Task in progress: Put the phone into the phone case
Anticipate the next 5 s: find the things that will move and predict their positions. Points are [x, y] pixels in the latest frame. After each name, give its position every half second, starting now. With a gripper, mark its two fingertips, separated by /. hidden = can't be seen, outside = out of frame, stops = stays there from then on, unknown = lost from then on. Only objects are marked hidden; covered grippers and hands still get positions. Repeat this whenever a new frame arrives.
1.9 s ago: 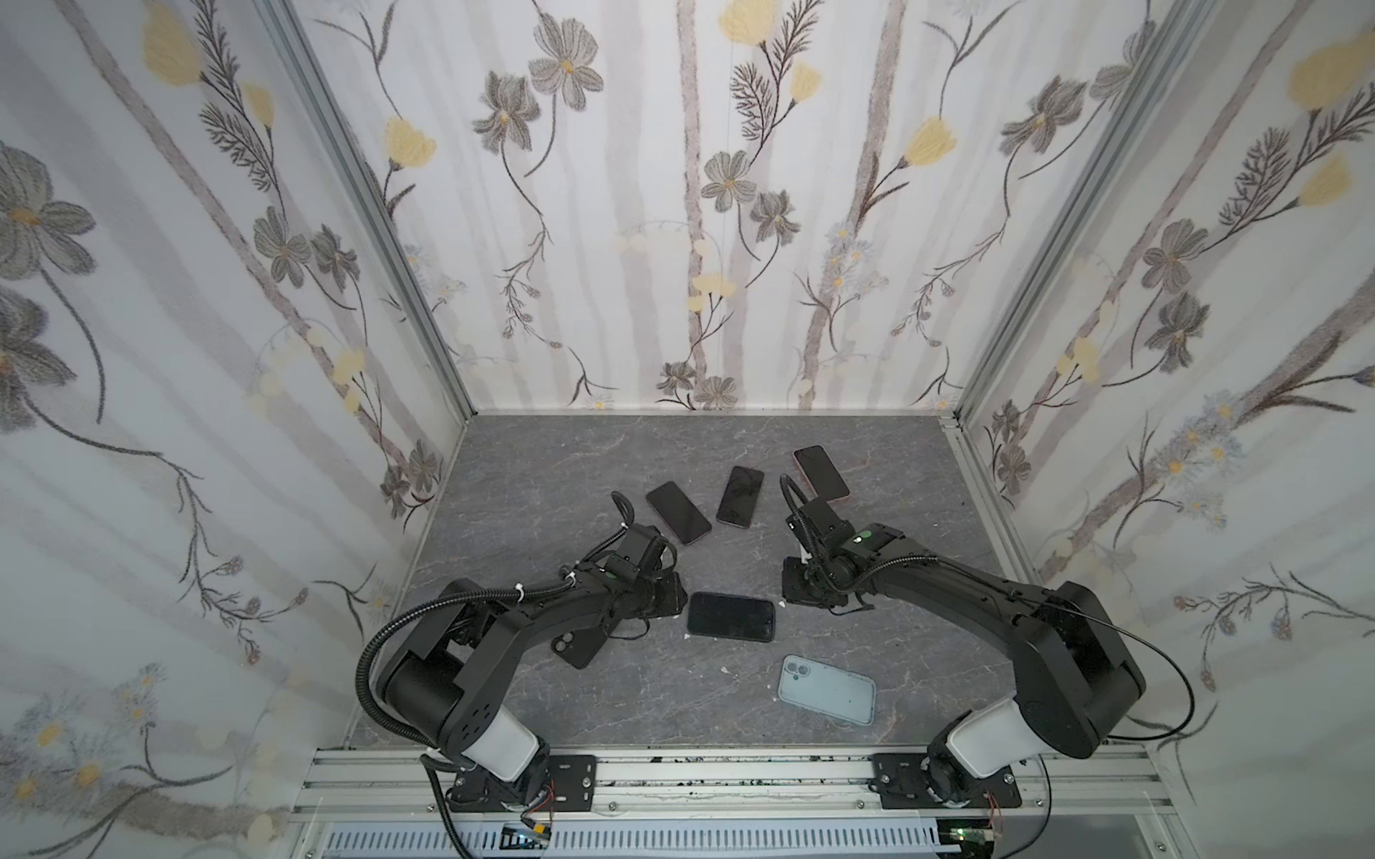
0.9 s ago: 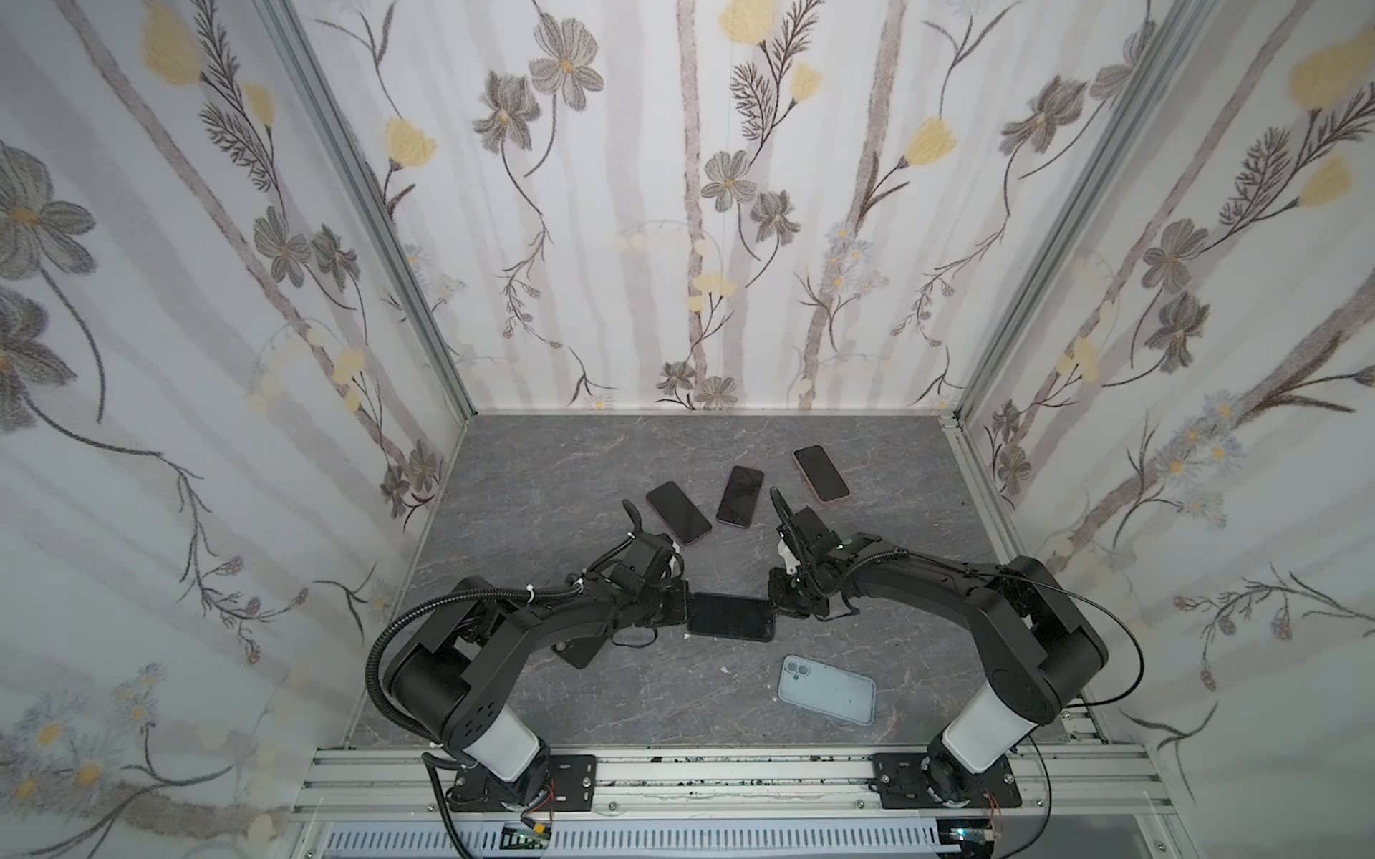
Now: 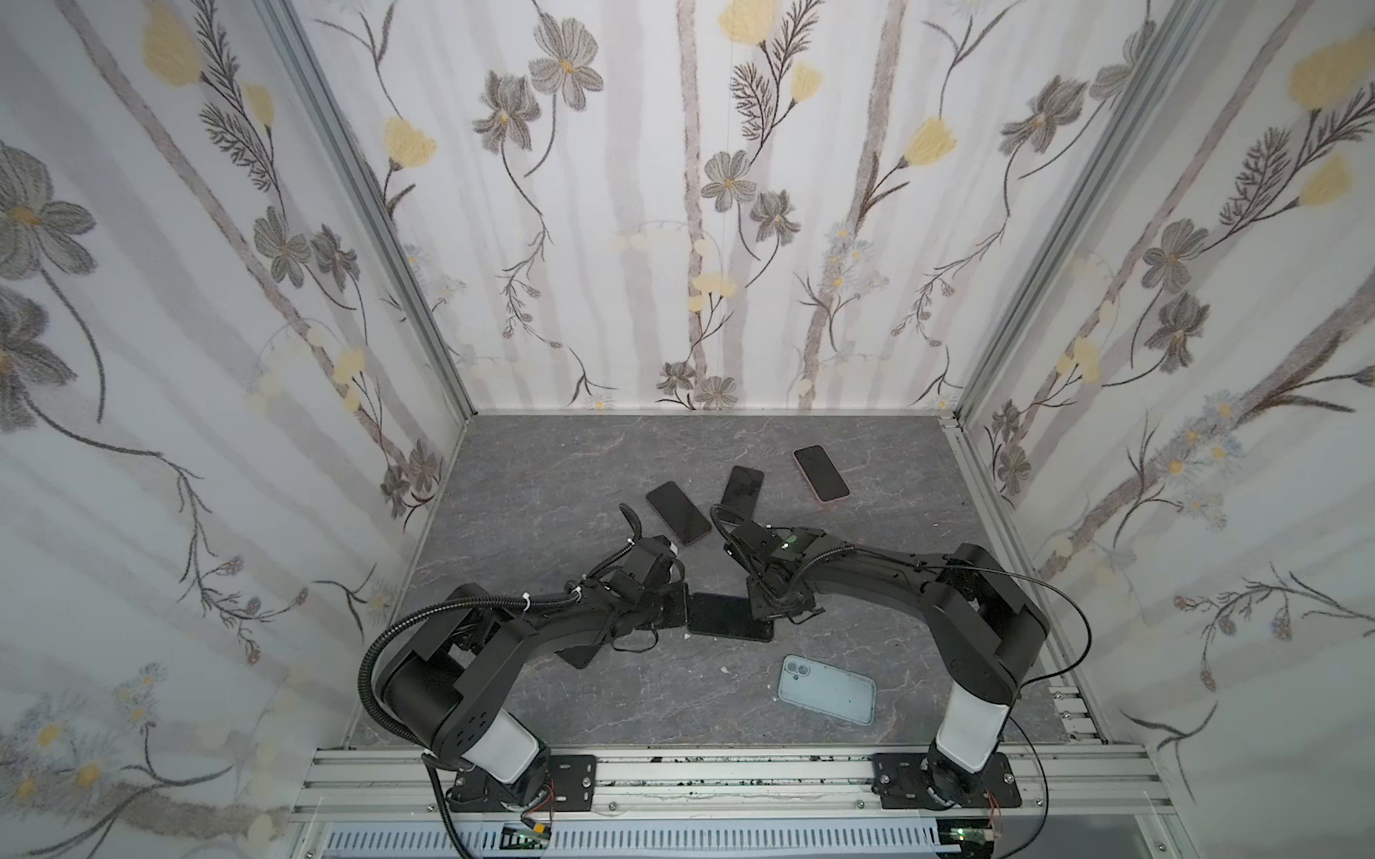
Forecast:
black phone in dark case: [730, 616] [730, 616] [730, 616] [730, 616] [730, 616] [732, 615] [757, 600] [809, 570] [832, 557] stops
left gripper: [690, 603]/[685, 625] [683, 584]/[681, 606] [651, 558]/[647, 593] [629, 560]/[626, 602] [620, 560]/[618, 603] [619, 560]/[617, 603] [620, 562]/[617, 605] [622, 566]/[618, 607] [629, 569]/[624, 608] [639, 572]/[632, 608] [649, 576]/[640, 608]
right gripper: [756, 597]/[758, 618] [743, 571]/[754, 601] [728, 588]/[752, 623] [727, 598]/[738, 637] [726, 597]/[726, 644] [731, 594]/[729, 640] [755, 581]/[762, 612] [797, 562]/[825, 564] [809, 554]/[849, 546] [800, 554]/[846, 547] [791, 554]/[842, 548]

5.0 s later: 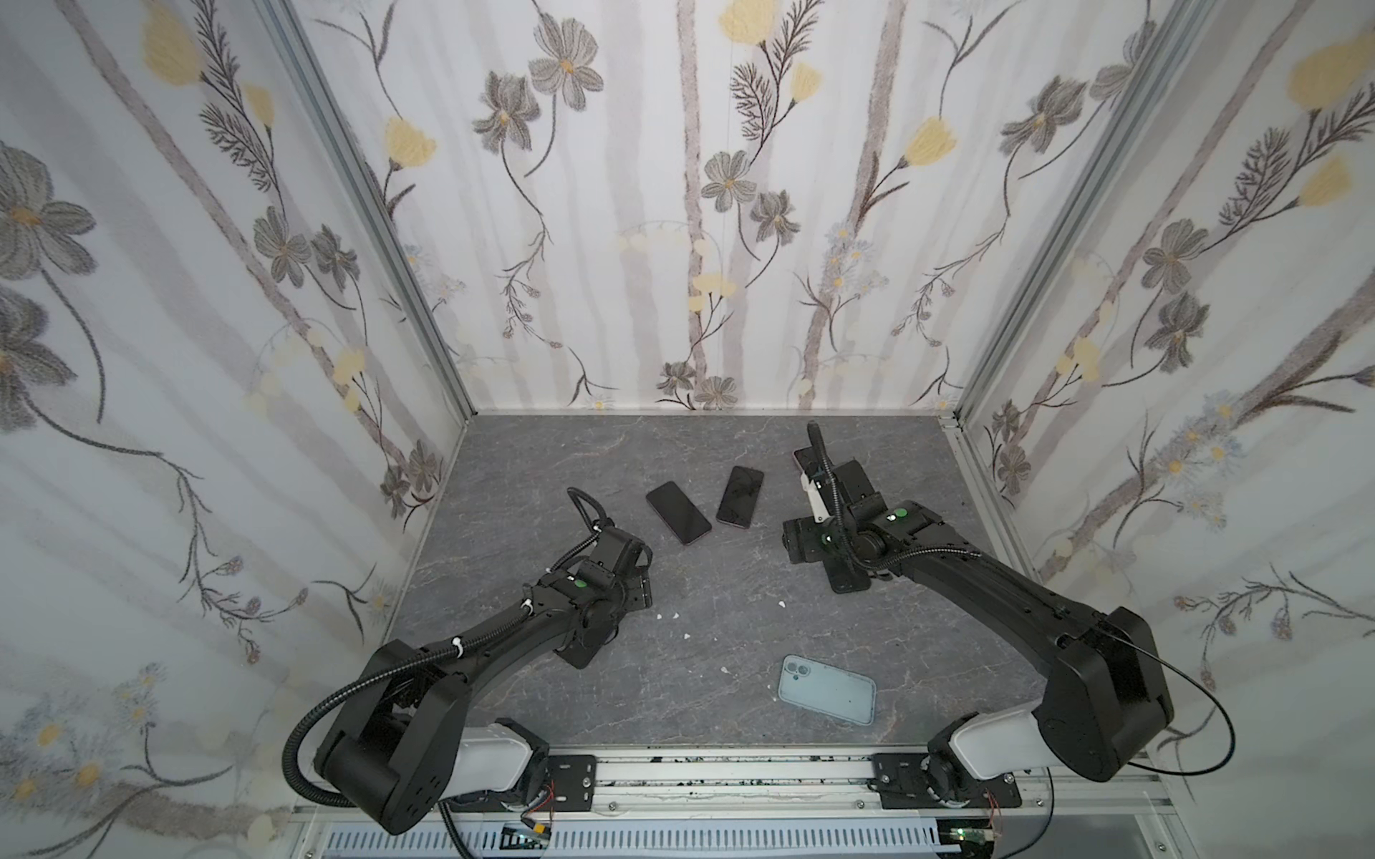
black phone case: [591, 627] [600, 614] [629, 607] [650, 614] [662, 621] stops
black smartphone: [739, 496] [739, 496] [739, 496] [739, 496] [739, 496] [739, 496] [739, 496] [741, 499] [745, 506] [749, 513] [755, 532]
left gripper: [649, 576]/[640, 608] [659, 576]/[655, 605] [675, 584]/[676, 610] [698, 595]/[689, 625] [722, 601]/[696, 640] [721, 574]/[701, 610] [686, 540]/[677, 576] [653, 523]/[650, 566] stops
right gripper: [791, 554]/[842, 548] [800, 561]/[849, 571] [801, 554]/[849, 569] [802, 554]/[849, 569] [804, 556]/[849, 571] [782, 533]/[828, 542] [743, 508]/[789, 513] [717, 498]/[764, 503] [722, 507]/[769, 510] [727, 516]/[773, 518] [733, 536]/[778, 535]

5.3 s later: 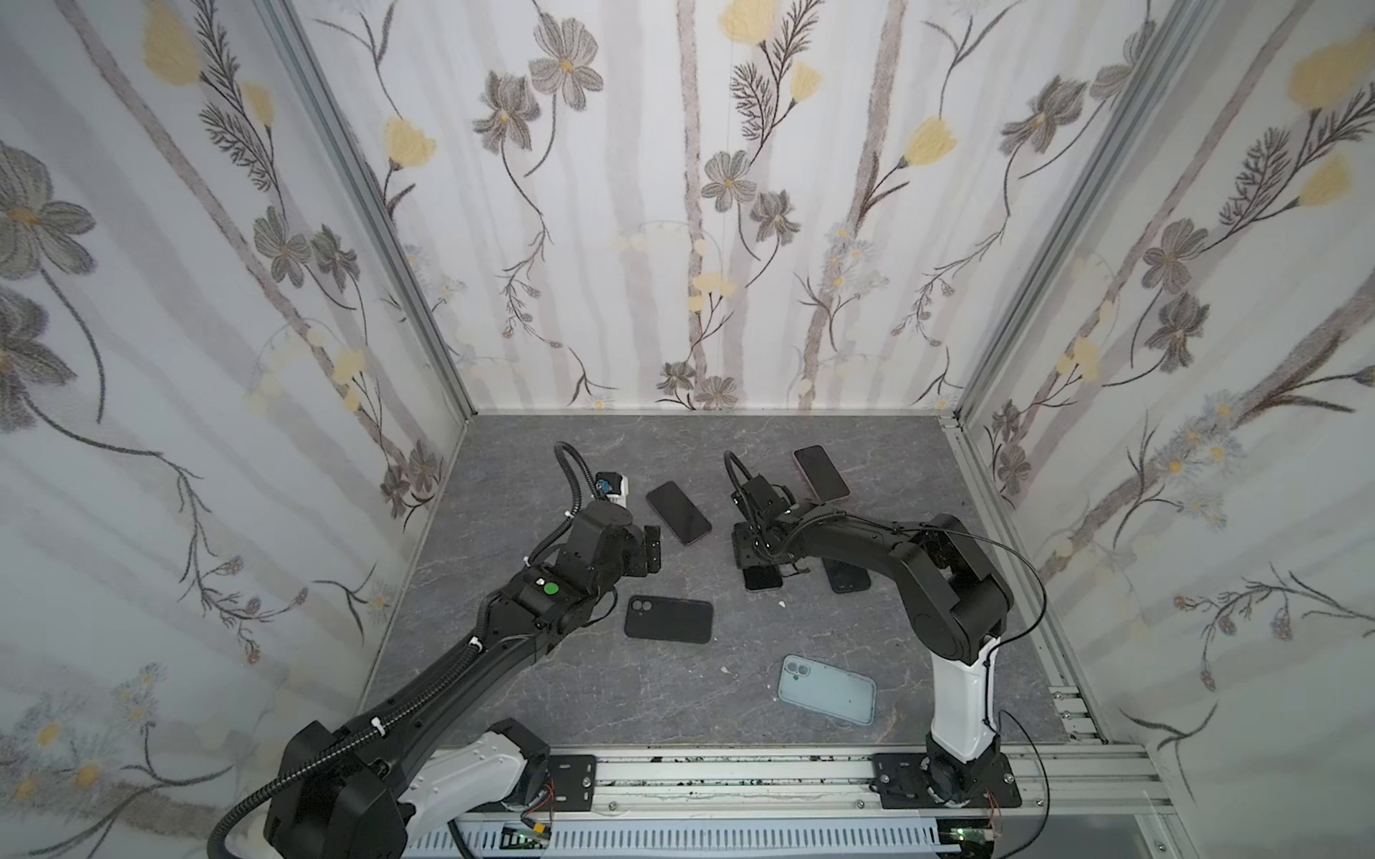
black smartphone: [758, 554] [751, 554] [748, 542] [751, 529] [752, 522] [746, 525] [740, 528] [704, 493] [686, 461] stops
left gripper: [655, 528]/[655, 571] [655, 510]/[657, 552] [666, 495]/[666, 534] [694, 492]/[684, 524] [713, 483]/[694, 513] [713, 488]/[699, 514] [713, 493]/[704, 515] [670, 468]/[663, 490] [641, 445]/[636, 462] [636, 449]/[634, 462] [630, 451]/[630, 463]
right gripper: [737, 556]/[782, 554] [733, 562]/[775, 550] [733, 552]/[772, 538] [736, 541]/[775, 524] [737, 535]/[775, 518] [733, 540]/[771, 520] [729, 545]/[766, 521] [730, 505]/[757, 535] [737, 481]/[764, 534] [724, 477]/[730, 494] [717, 486]/[722, 497]

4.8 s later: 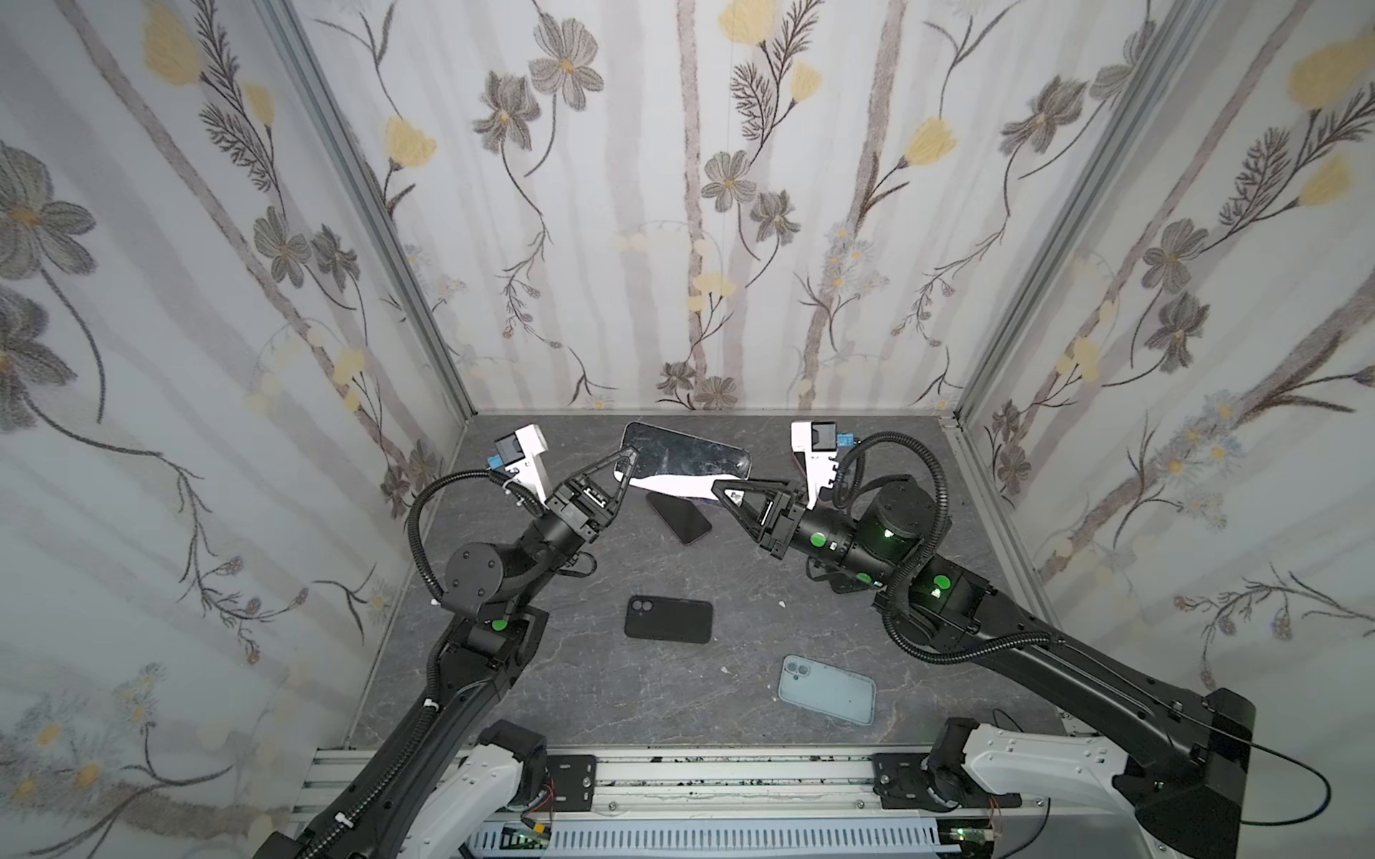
black phone case: [668, 618] [668, 618] [668, 618] [668, 618] [668, 618] [670, 618] [675, 620] [684, 626] [690, 630] stops
black smartphone: [687, 462] [692, 475] [696, 487] [694, 573] [683, 612] [682, 611] [683, 612] [688, 621] [692, 627] stops
left gripper: [634, 449]/[632, 462] [625, 453]/[627, 464] [617, 457]/[623, 466] [615, 523]/[621, 541] [632, 578]/[636, 599] [643, 585]/[644, 609] [652, 592]/[650, 618] [659, 603]/[652, 627] stops
right gripper: [715, 481]/[720, 492] [720, 491]/[725, 503] [724, 500]/[730, 513] [720, 575]/[721, 591] [705, 610]/[702, 629] [702, 608]/[700, 628] [705, 609]/[703, 628] [719, 614]/[717, 634] [732, 617]/[729, 639] stops

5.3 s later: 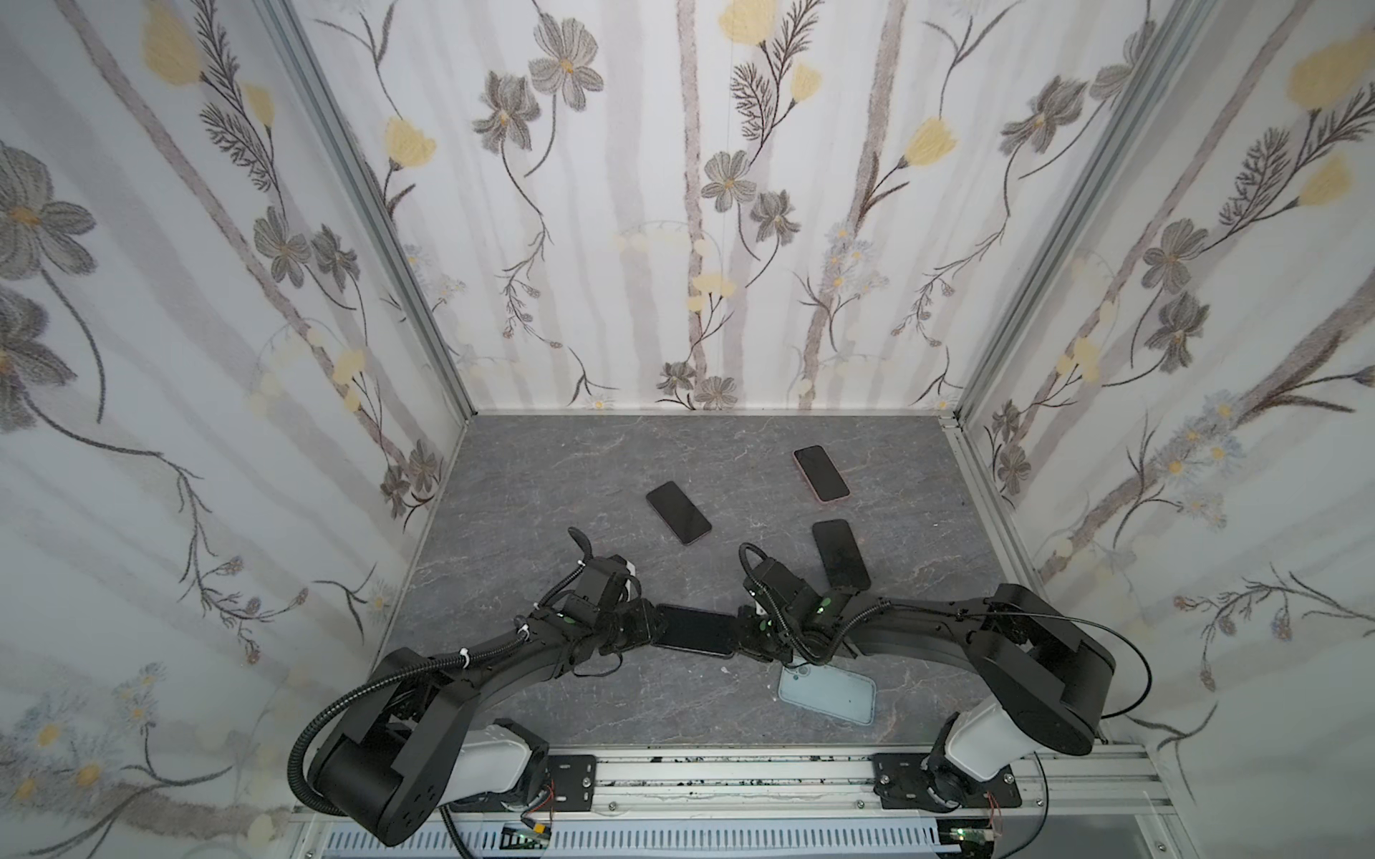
right gripper: [739, 618]/[737, 642] [733, 614]/[730, 640] [726, 621]/[726, 646] [724, 621]/[724, 647] [722, 622]/[722, 648] [719, 612]/[720, 636] [715, 602]/[719, 625] [711, 608]/[715, 629] stops

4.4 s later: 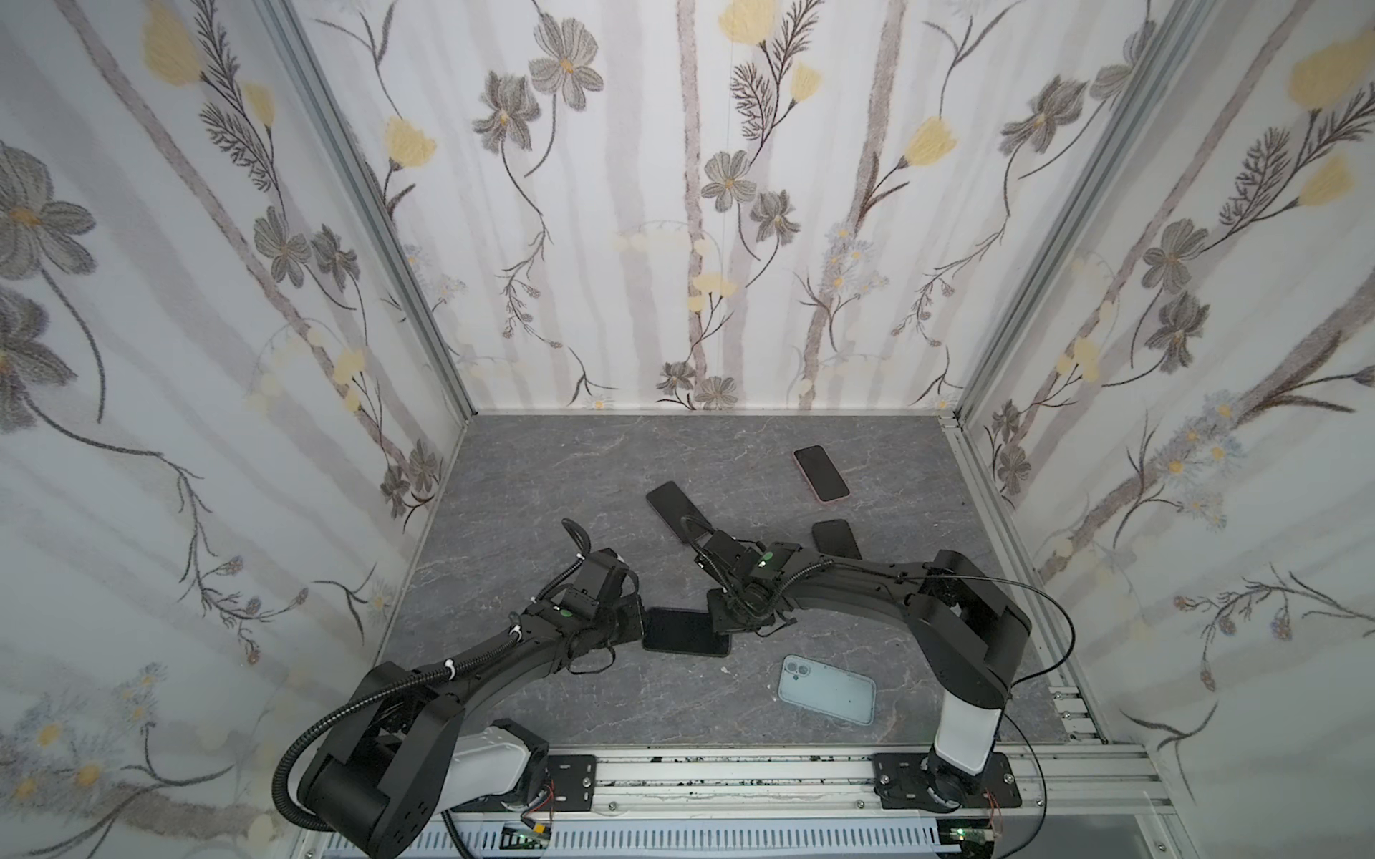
black phone case: [687, 631] [687, 631] [687, 631] [687, 631] [687, 631] [687, 631] [687, 631] [687, 631] [687, 631] [698, 616] [724, 576]
black smartphone: [687, 631] [687, 631] [687, 631] [687, 631] [687, 631] [687, 631] [687, 631] [687, 631] [687, 631] [698, 616] [724, 576]
left gripper: [642, 614]/[640, 638] [642, 614]/[640, 638] [642, 614]/[640, 638] [642, 614]/[640, 638] [642, 608]/[640, 634] [625, 561]/[624, 600] [619, 554]/[614, 603] [631, 566]/[621, 616] stops
right gripper: [709, 608]/[713, 629] [707, 611]/[712, 634] [698, 621]/[707, 642] [694, 623]/[702, 644] [690, 614]/[698, 638] [677, 593]/[698, 623] [687, 609]/[710, 652] [695, 616]/[705, 668] [697, 614]/[702, 666] [705, 599]/[714, 643] [723, 568]/[743, 590]

